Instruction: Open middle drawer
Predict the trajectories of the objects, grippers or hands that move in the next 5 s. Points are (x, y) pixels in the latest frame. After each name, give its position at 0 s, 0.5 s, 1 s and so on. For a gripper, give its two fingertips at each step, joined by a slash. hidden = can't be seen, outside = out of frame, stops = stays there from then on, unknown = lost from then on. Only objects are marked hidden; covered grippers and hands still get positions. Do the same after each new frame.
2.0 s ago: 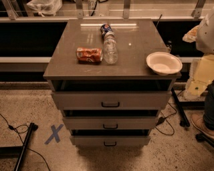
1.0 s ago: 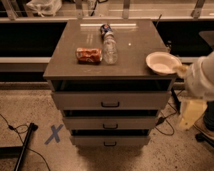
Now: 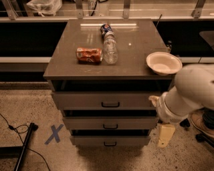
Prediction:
robot gripper: (149, 98)/(161, 146) (147, 101)/(155, 148) (147, 102)/(153, 149) (141, 104)/(145, 149) (134, 109)/(138, 151) (135, 113)/(138, 151) (135, 118)/(137, 154) (134, 115)/(135, 149) (132, 113)/(133, 142) (130, 114)/(132, 138) (130, 115)/(132, 140)

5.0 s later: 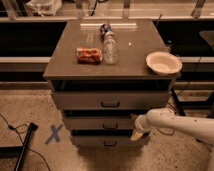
robot gripper: (130, 115)/(132, 140) (132, 122)/(135, 147) (134, 124)/(136, 154) (135, 113)/(138, 149) (133, 111)/(135, 142) (131, 113)/(132, 138) (131, 116)/(130, 137) (131, 117)/(131, 138) (131, 117)/(132, 142) (131, 117)/(134, 147) (131, 115)/(135, 147)

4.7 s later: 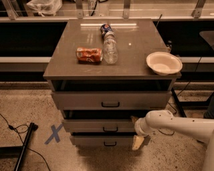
gray drawer with black handle: (110, 122) (110, 122) (110, 122) (110, 123) (110, 123) (110, 124) (110, 124) (110, 124) (110, 124) (110, 124) (110, 127)
robot gripper: (131, 117)/(134, 149) (131, 114)/(135, 147) (131, 115)/(134, 143) (131, 118)/(133, 138) (132, 119)/(134, 140) (132, 119)/(136, 146) (133, 119)/(139, 151) (134, 115)/(139, 145) (134, 118)/(138, 143) (135, 121)/(138, 143) (136, 128)/(139, 147)

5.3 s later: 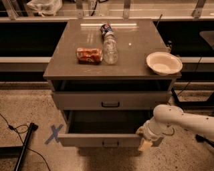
gray drawer with black handle: (110, 130) (110, 131) (110, 132) (110, 132) (110, 132) (110, 132) (110, 132) (110, 132) (111, 133) (111, 134) (111, 135)
robot gripper: (136, 133)/(140, 150) (137, 133)/(143, 153) (138, 125)/(148, 156) (137, 122)/(143, 145) (136, 119)/(137, 133) (135, 125)/(136, 134) (134, 131)/(135, 135) (134, 134)/(135, 137) (135, 138)/(136, 141) (137, 139)/(138, 143) (138, 141)/(139, 145)

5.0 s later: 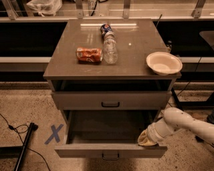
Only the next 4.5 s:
gray drawer with black handle: (111, 135) (111, 135) (111, 135) (111, 135) (111, 135) (111, 136) (111, 138) (111, 138) stops
robot gripper: (138, 141)/(139, 145) (136, 138)/(137, 143) (134, 136)/(136, 141) (133, 137)/(135, 140) (131, 140)/(132, 143) (130, 142)/(131, 145) (130, 144)/(131, 147) (130, 142)/(132, 145) (131, 140)/(133, 144) (132, 139)/(133, 142)

